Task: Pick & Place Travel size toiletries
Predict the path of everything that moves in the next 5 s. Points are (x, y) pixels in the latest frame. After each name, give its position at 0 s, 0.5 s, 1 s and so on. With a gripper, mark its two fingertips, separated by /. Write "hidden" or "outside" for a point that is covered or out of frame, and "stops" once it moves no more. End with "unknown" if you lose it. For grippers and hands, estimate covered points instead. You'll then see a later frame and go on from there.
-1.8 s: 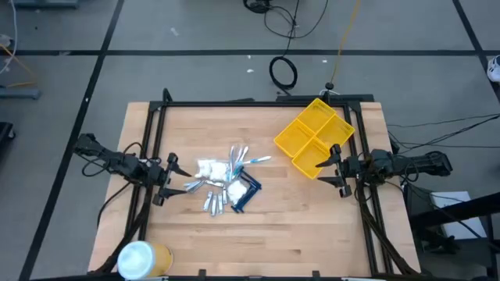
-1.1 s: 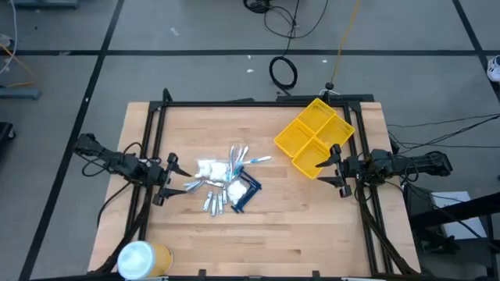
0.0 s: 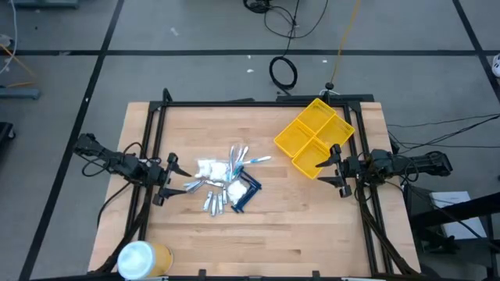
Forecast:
robot's left gripper: (192, 178)/(187, 193) (192, 178)/(187, 193) (192, 178)/(187, 193) (192, 178)/(187, 193) (192, 178)/(187, 193) (192, 178)/(187, 193) (192, 178)/(187, 193) (192, 178)/(187, 193) (192, 178)/(187, 193) (191, 171)/(187, 186) (201, 155)/(203, 168)

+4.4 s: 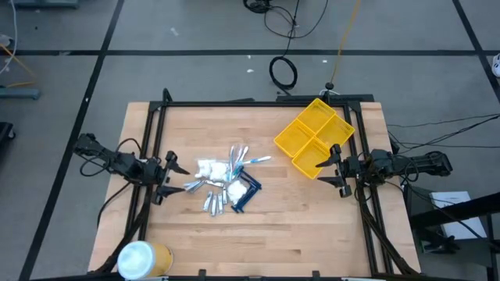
blue and white toothbrush: (231, 163) (231, 163) (231, 163) (231, 163) (231, 163) (231, 162) (233, 151) (242, 137) (251, 135) (260, 133) (275, 133)
bag of white cotton balls: (212, 169) (212, 169) (212, 169) (212, 169) (212, 169) (203, 165) (192, 159) stops
robot's left gripper: (190, 174)/(185, 190) (197, 158)/(198, 172) (216, 149)/(223, 160) (227, 151)/(236, 159) (220, 148)/(229, 155) (225, 150)/(228, 152) (239, 145)/(239, 146) (252, 133)/(253, 133) (260, 134)/(260, 134) (261, 127)/(261, 127) (292, 134)/(292, 134)
robot's right gripper: (315, 180)/(313, 170) (315, 180)/(313, 170) (315, 180)/(313, 170) (315, 180)/(313, 170) (315, 180)/(313, 170) (315, 180)/(313, 170) (315, 180)/(313, 170) (315, 180)/(313, 170) (315, 180)/(313, 170) (316, 174)/(314, 165) (315, 169)/(314, 160)

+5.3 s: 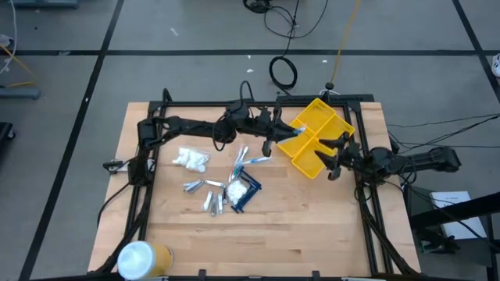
blue and white toothbrush: (291, 136) (292, 130) (295, 131) (296, 134) (298, 136) (305, 132) (328, 133) (331, 132) (327, 131) (328, 131) (332, 130)
robot's left gripper: (298, 133)/(298, 133) (299, 128)/(299, 129) (301, 129)/(301, 130) (301, 131)/(301, 133) (302, 131)/(302, 135) (284, 106)/(287, 117) (265, 100)/(272, 109) stops
robot's right gripper: (313, 153)/(316, 143) (297, 148)/(302, 135) (293, 146)/(296, 132) (284, 144)/(287, 133) (286, 136)/(286, 135) (305, 128)/(306, 127) (334, 134)/(334, 134) (328, 135)/(333, 134) (322, 130)/(333, 126) (308, 127)/(314, 123) (321, 120)/(327, 118)

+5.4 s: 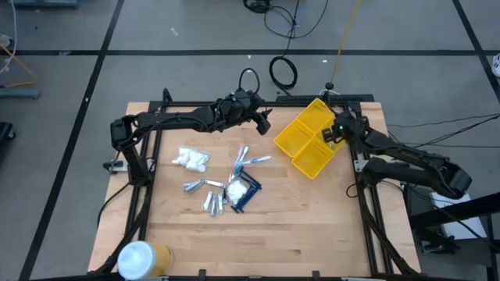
light blue and white toothbrush: (253, 161) (253, 161) (253, 161) (253, 161) (253, 161) (262, 157) (268, 143) (271, 140) (274, 139) (276, 140) (281, 135)
robot's left gripper: (265, 100)/(272, 109) (255, 128)/(257, 138) (256, 155)/(257, 165) (247, 157)/(248, 167) (244, 160)/(245, 167) (252, 159)/(252, 160) (262, 143)/(262, 144) (273, 142)/(272, 144) (274, 143)/(274, 144) (275, 144)/(274, 146) (274, 131)/(275, 138)
robot's right gripper: (336, 123)/(341, 122) (315, 129)/(318, 126) (300, 142)/(302, 133) (296, 150)/(297, 140) (295, 151)/(296, 141) (295, 151)/(296, 141) (296, 147)/(298, 137) (288, 143)/(289, 132) (273, 148)/(274, 135) (273, 140)/(273, 138) (274, 135)/(275, 134)

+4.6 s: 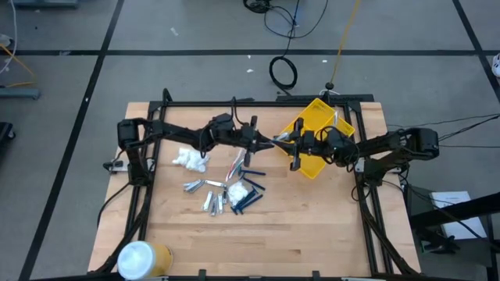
light blue and white toothbrush: (276, 140) (281, 134) (316, 127) (331, 129) stops
robot's left gripper: (275, 145)/(275, 146) (272, 127)/(275, 135) (265, 120)/(271, 137) (263, 119)/(268, 133) (263, 119)/(268, 133) (263, 119)/(268, 133) (263, 120)/(268, 133) (263, 121)/(268, 134) (258, 129)/(263, 142) (238, 151)/(243, 160) (228, 159)/(235, 166)
robot's right gripper: (273, 140)/(273, 139) (276, 133)/(276, 132) (312, 117)/(314, 116) (333, 126)/(335, 126) (330, 130)/(334, 128) (325, 126)/(335, 122) (321, 124)/(327, 122) (327, 122)/(332, 120) (322, 119)/(326, 117) (315, 118)/(318, 115) (313, 121)/(316, 117)

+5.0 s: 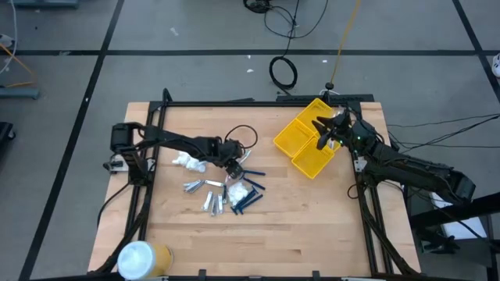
pink and white toothbrush: (234, 165) (231, 163) (240, 151) (270, 134) (285, 135) (287, 136) (287, 136) (288, 135) (295, 129) (322, 125) (331, 127)
robot's left gripper: (228, 159)/(235, 166) (221, 160)/(227, 165) (239, 149)/(240, 150) (275, 131)/(275, 131) (286, 137)/(286, 138) (286, 137)/(286, 137) (286, 138)/(286, 138) (288, 139)/(288, 141) (285, 128)/(287, 143) (271, 118)/(276, 133) (269, 114)/(274, 127)
robot's right gripper: (313, 121)/(316, 117) (312, 121)/(316, 118) (312, 122)/(316, 119) (312, 122)/(316, 119) (304, 126)/(306, 119) (292, 140)/(293, 128) (284, 137)/(285, 130) (284, 134)/(284, 133) (293, 122)/(293, 122) (326, 120)/(327, 120) (330, 126)/(331, 126)

